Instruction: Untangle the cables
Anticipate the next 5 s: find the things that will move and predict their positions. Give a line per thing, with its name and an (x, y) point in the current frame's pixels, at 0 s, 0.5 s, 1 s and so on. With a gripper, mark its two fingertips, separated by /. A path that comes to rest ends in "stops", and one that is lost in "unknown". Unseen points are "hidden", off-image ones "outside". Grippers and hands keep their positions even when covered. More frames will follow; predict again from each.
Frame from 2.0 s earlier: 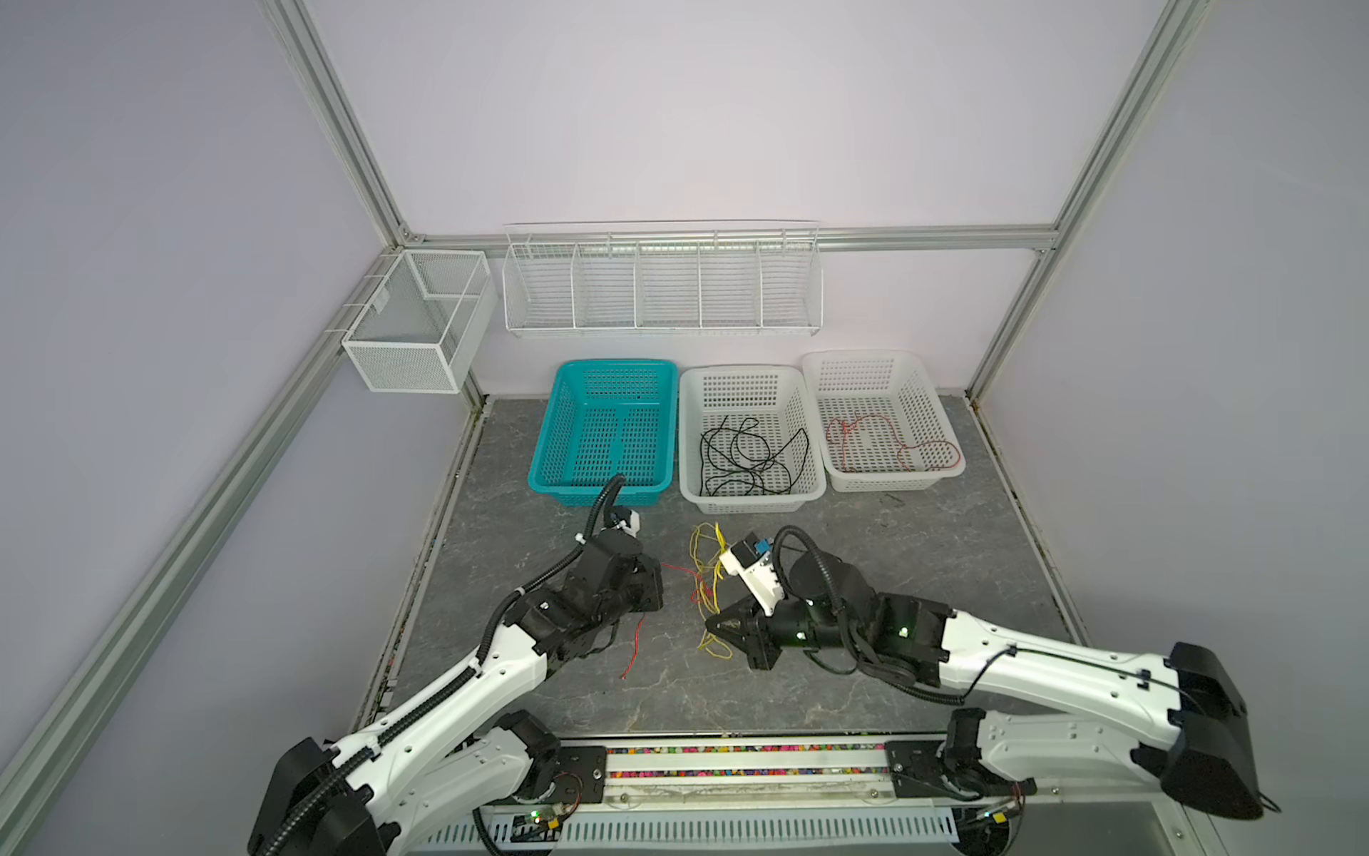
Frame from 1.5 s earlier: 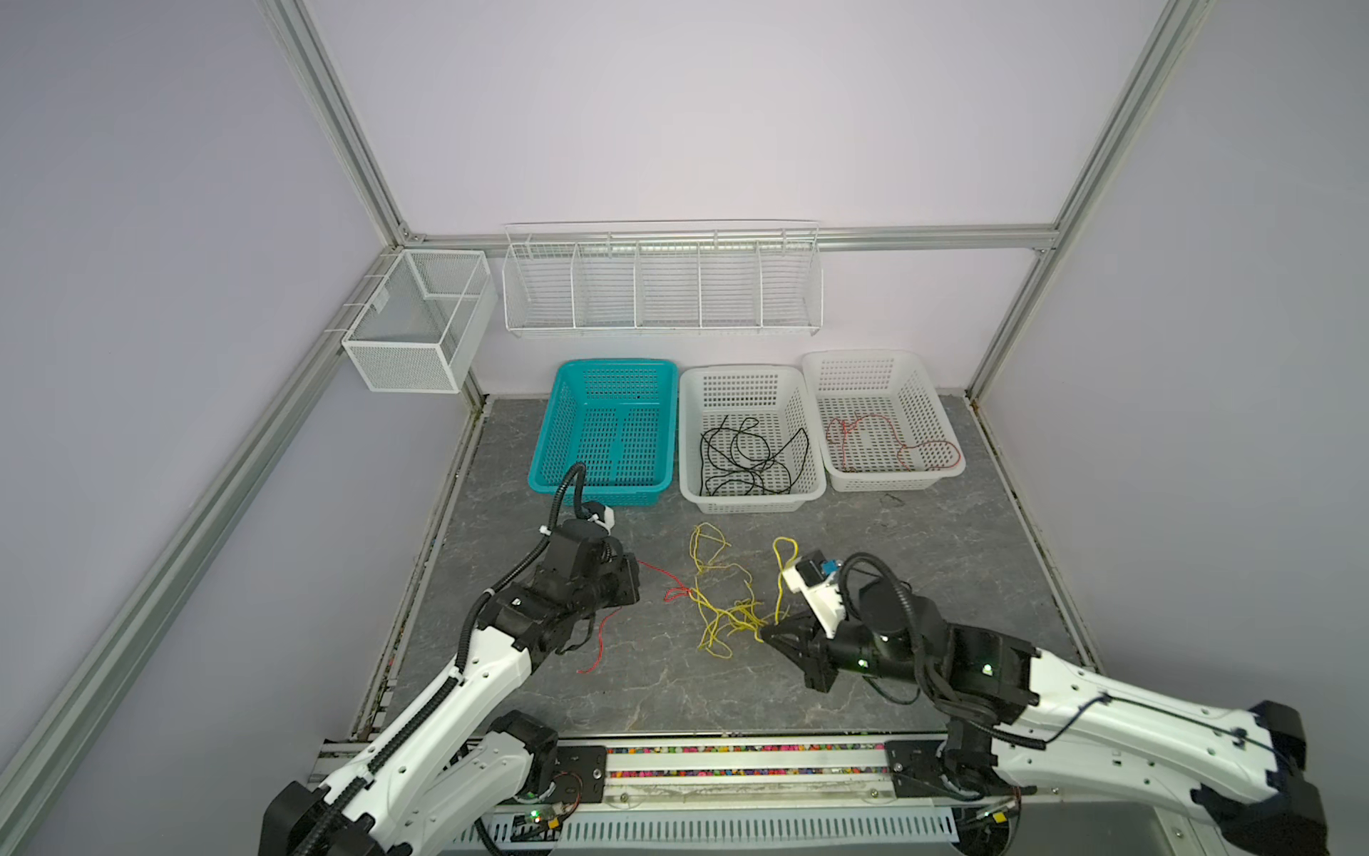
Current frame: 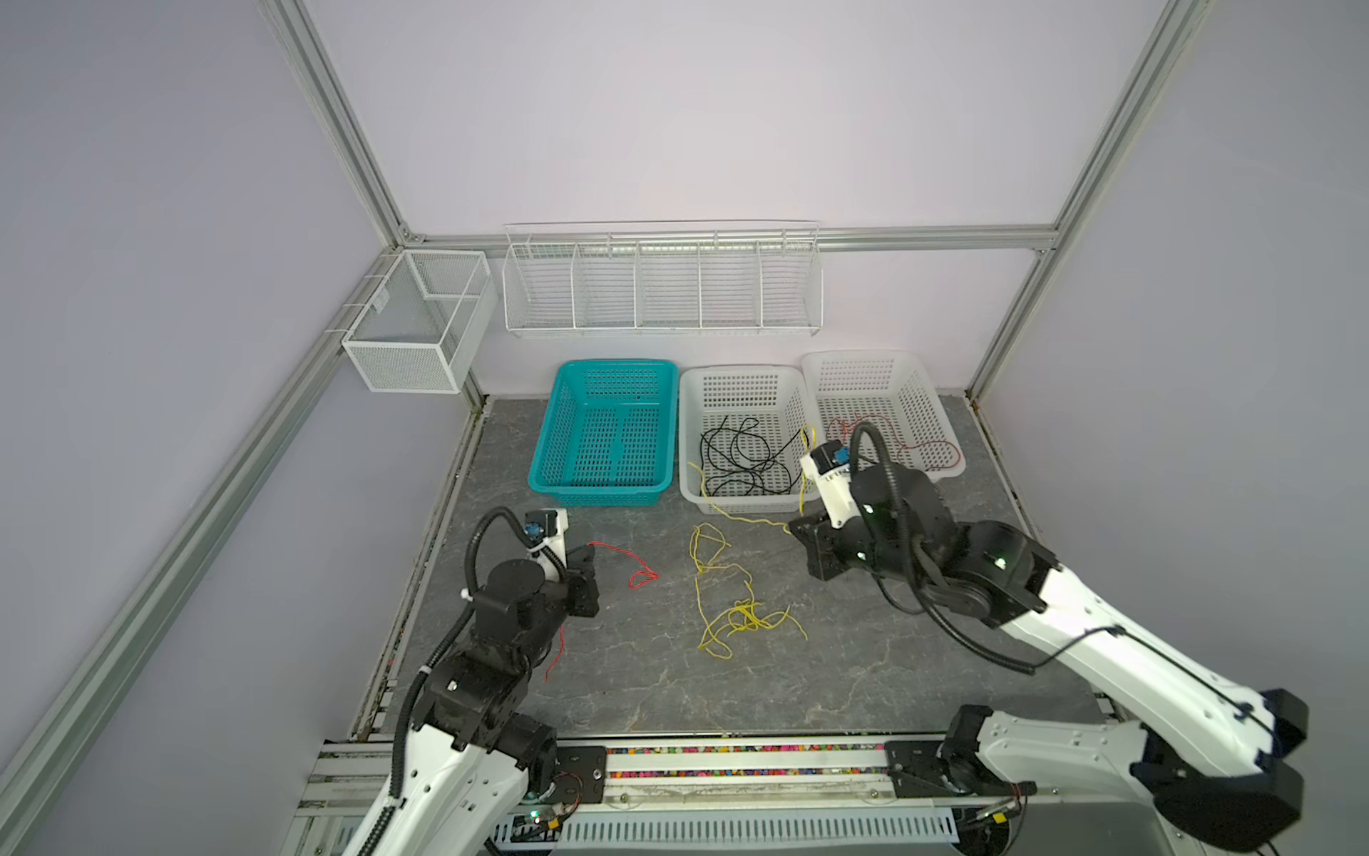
red cable: (601, 582) (595, 586) (595, 586) (595, 586) (595, 586) (609, 577) (670, 521) (807, 433) (873, 411) stops
yellow cable: (770, 492) (646, 449) (620, 446) (618, 453) (616, 459) (616, 457) (617, 443) stops
robot's left gripper: (589, 548)/(591, 548) (580, 553)/(583, 554) (577, 552)/(580, 553) (577, 552)/(580, 552) (578, 552)/(581, 552) (591, 549)/(594, 549) (657, 486)/(660, 487) (792, 392)/(795, 393) (867, 373)/(870, 374) stops
robot's right gripper: (792, 525)/(793, 525) (666, 459)/(668, 458) (647, 457)/(649, 456) (637, 467)/(656, 462) (657, 444)/(689, 432) (789, 479)/(839, 460) (923, 559)/(978, 551) (958, 588)/(1012, 582) (977, 599)/(1028, 594) (971, 599)/(1022, 593) (966, 600)/(1016, 592)

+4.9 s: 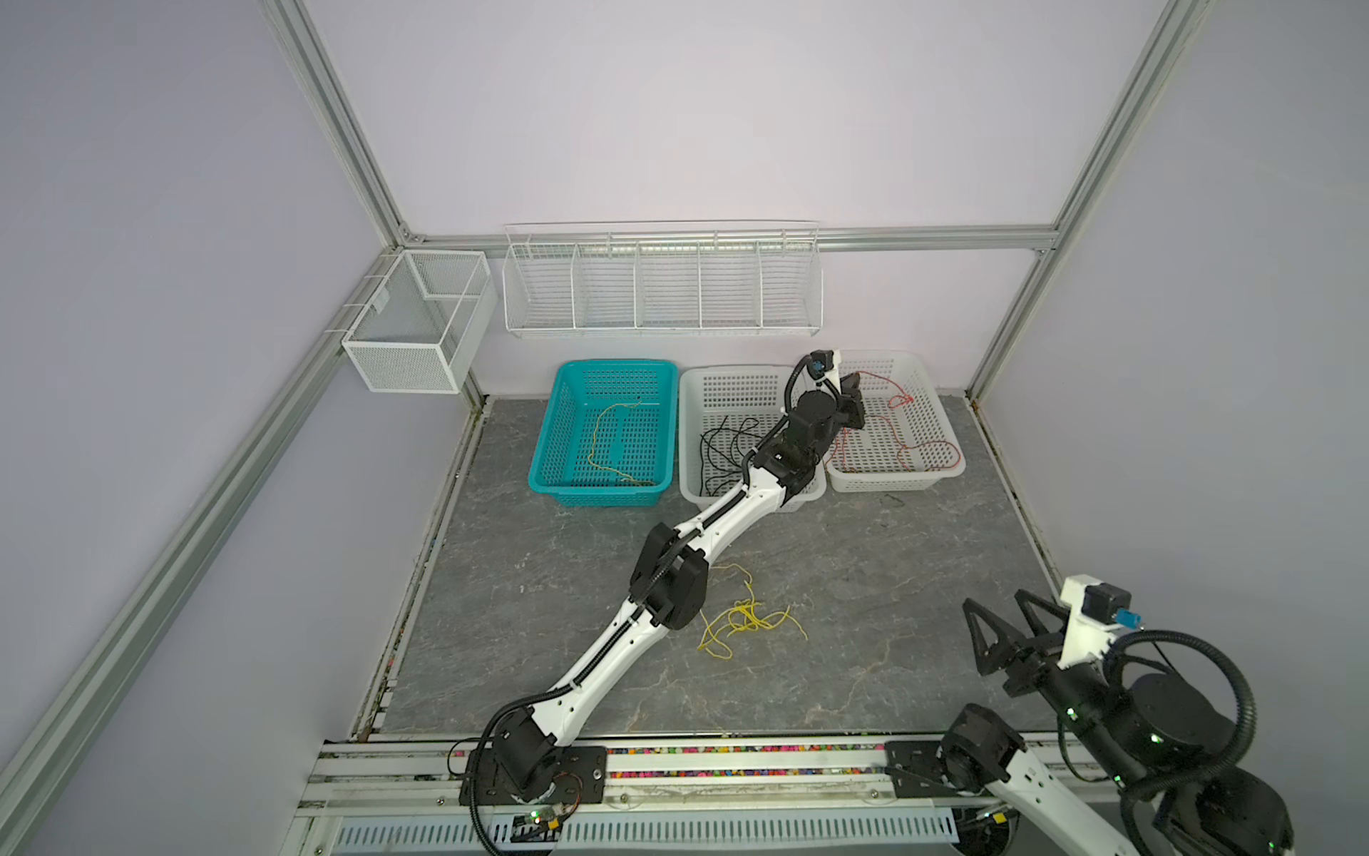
red cable: (873, 411) (865, 432) (860, 443) stops
yellow cable: (742, 612) (742, 612) (742, 612) (742, 612) (741, 612) (736, 609) (718, 596) (704, 580) (703, 580) (708, 578) (730, 572)
yellow cable: (721, 574) (721, 574) (721, 574) (721, 574) (720, 573) (715, 570) (697, 565) (682, 556) (675, 558) (668, 559) (663, 563)
yellow cable: (744, 623) (744, 623) (744, 623) (744, 623) (741, 623) (731, 620) (706, 608) (687, 597) (672, 637) (654, 662) (629, 649)
robot's left gripper: (865, 377)/(869, 378) (854, 389)/(880, 394) (802, 367)/(848, 377) (679, 526)/(720, 527) (670, 592)/(704, 589) (695, 612)/(702, 611) (674, 577)/(677, 577) (653, 568)/(655, 568) (649, 566)/(652, 566) (642, 568)/(645, 569) (632, 563)/(635, 563)
robot's right gripper: (966, 600)/(1016, 592) (966, 600)/(1016, 592) (933, 590)/(985, 580) (814, 592)/(859, 572) (768, 597)/(808, 580) (761, 600)/(800, 583) (740, 604)/(772, 591) (715, 594)/(732, 583) (711, 547)/(734, 537) (706, 578)/(726, 560) (713, 573)/(714, 571)

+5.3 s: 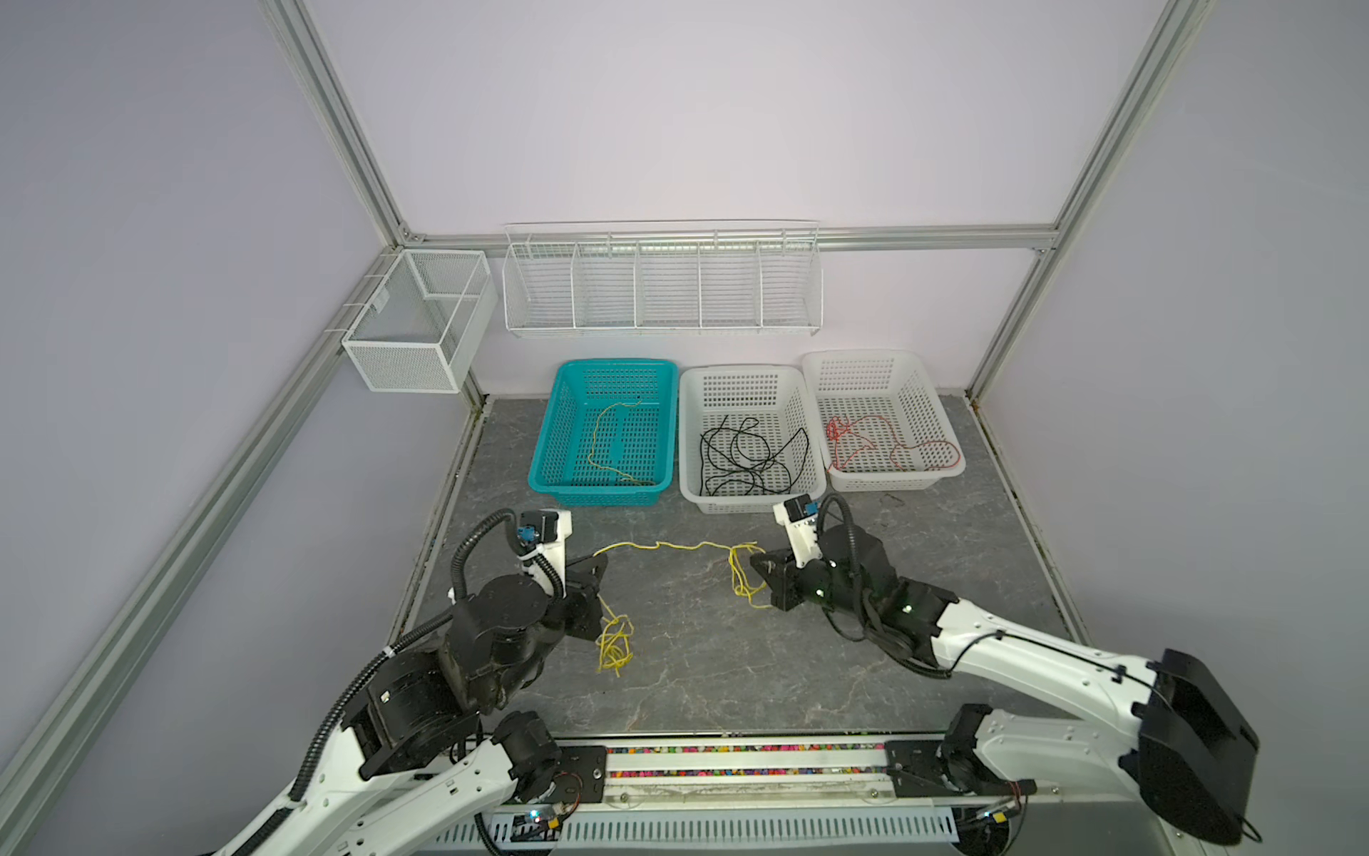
yellow cable: (742, 569) (791, 541) (840, 512) (744, 458) (630, 448) (600, 456) stops
yellow cable: (661, 565) (643, 567) (625, 569) (623, 572) (624, 572) (625, 565) (635, 549) (648, 529) (656, 517) (642, 494) (632, 469)
yellow cable: (616, 642) (604, 646) (593, 649) (587, 654) (584, 644) (586, 639) (600, 634) (620, 621) (643, 618) (666, 609) (696, 597)
robot's left gripper: (599, 556)/(603, 557) (563, 558)/(566, 558) (542, 559)/(546, 559) (563, 562)/(567, 562) (556, 563)/(559, 564) (561, 561)/(564, 562) (566, 543)/(569, 543) (588, 531)/(591, 530) (599, 528)/(602, 528) (599, 527)/(602, 526) (544, 470)/(548, 469)
robot's right gripper: (752, 561)/(754, 560) (840, 562)/(842, 562) (966, 513)/(968, 513) (783, 469)/(785, 468) (654, 428)/(656, 427) (630, 445)/(667, 435) (697, 520)/(723, 498) (652, 602)/(666, 568) (632, 588)/(647, 558) (624, 582)/(626, 577) (727, 587)/(728, 586)

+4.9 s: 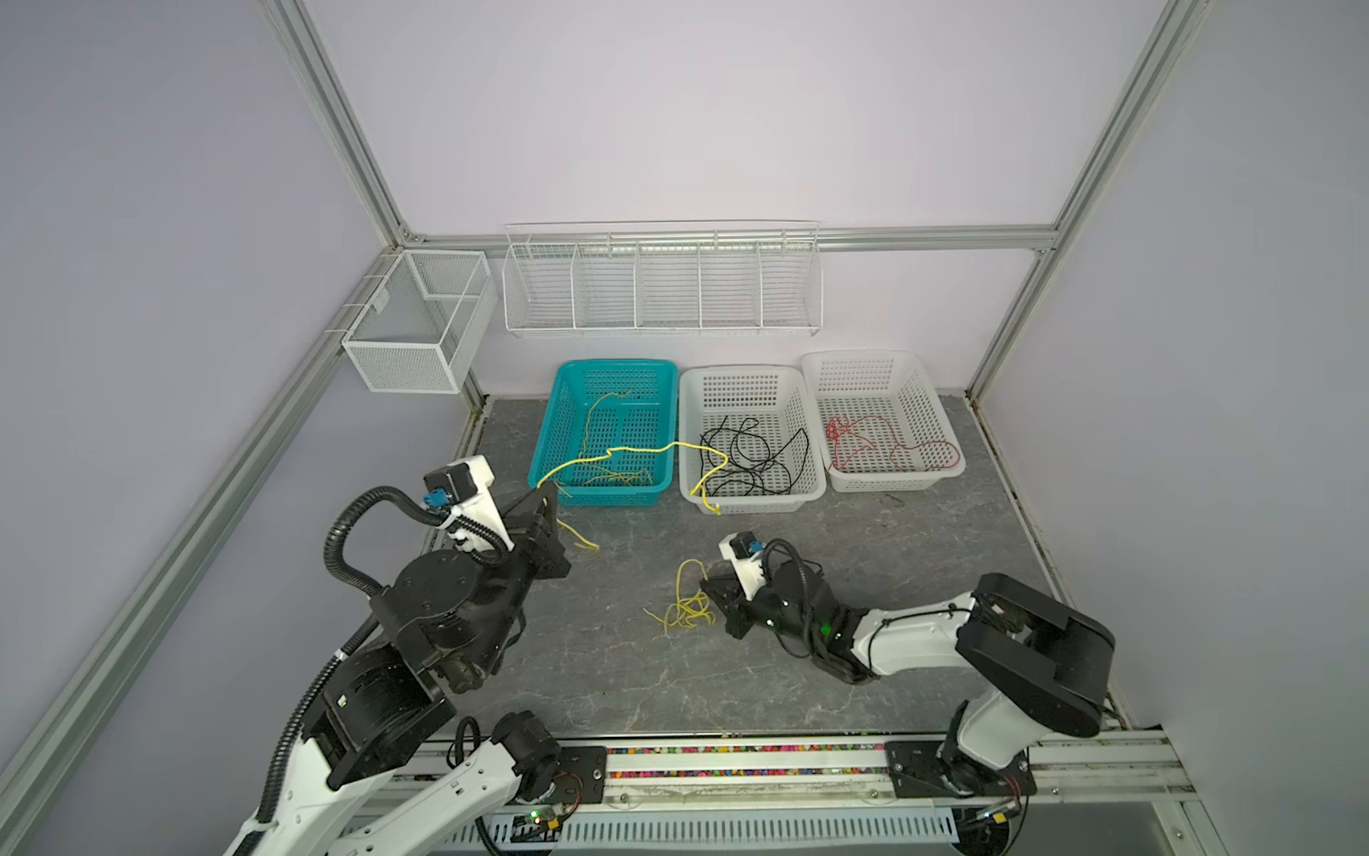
yellow cable: (631, 475) (636, 447) (623, 429) (615, 438) stops
yellow cable: (684, 601) (740, 578) (766, 584) (759, 576) (742, 536) (744, 519) (747, 515) (744, 520) (753, 522) (765, 520) (751, 491)
robot's left gripper: (552, 485)/(555, 485) (566, 439)/(570, 439) (577, 420)/(580, 419) (543, 428)/(587, 411) (611, 524)/(644, 515) (680, 557)/(707, 570) (711, 560)/(739, 584) (720, 567)/(731, 575) (715, 574)/(717, 576) (687, 579)/(689, 580) (667, 568)/(670, 569)
robot's right gripper: (699, 585)/(700, 584) (760, 555)/(762, 553) (783, 563)/(785, 561) (772, 559)/(774, 557) (760, 513)/(762, 512) (766, 499)/(768, 499) (768, 498)/(770, 498) (759, 509)/(761, 509) (783, 504)/(785, 504) (883, 450)/(885, 451) (923, 443)/(924, 444)

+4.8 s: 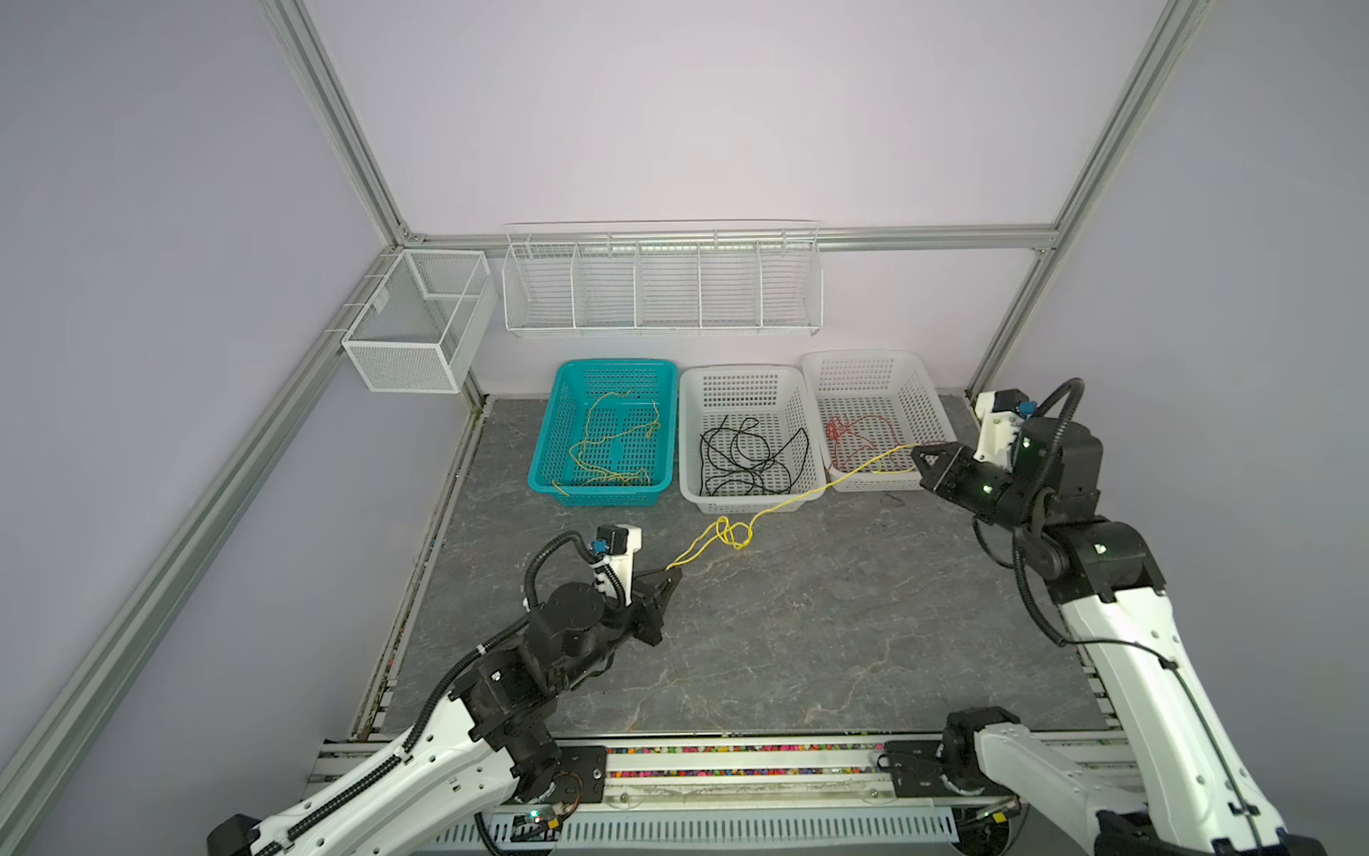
yellow cable: (770, 509) (723, 464) (656, 442) (622, 428) (614, 436) (608, 449) stops
robot's left gripper: (673, 571)/(676, 572) (625, 529)/(628, 529) (585, 513)/(588, 512) (591, 479)/(593, 478) (564, 444)/(600, 433) (521, 478)/(567, 462) (526, 524)/(575, 506) (509, 542)/(567, 518) (488, 559)/(547, 535) (488, 542)/(544, 520) (502, 522)/(555, 505)
robot's right gripper: (916, 449)/(918, 450) (866, 420)/(867, 421) (729, 423)/(731, 423) (653, 419)/(655, 419) (645, 424)/(647, 423) (636, 448)/(654, 443) (674, 397)/(718, 384) (869, 442)/(924, 442) (909, 514)/(962, 521) (897, 513)/(946, 516) (897, 511)/(943, 514)

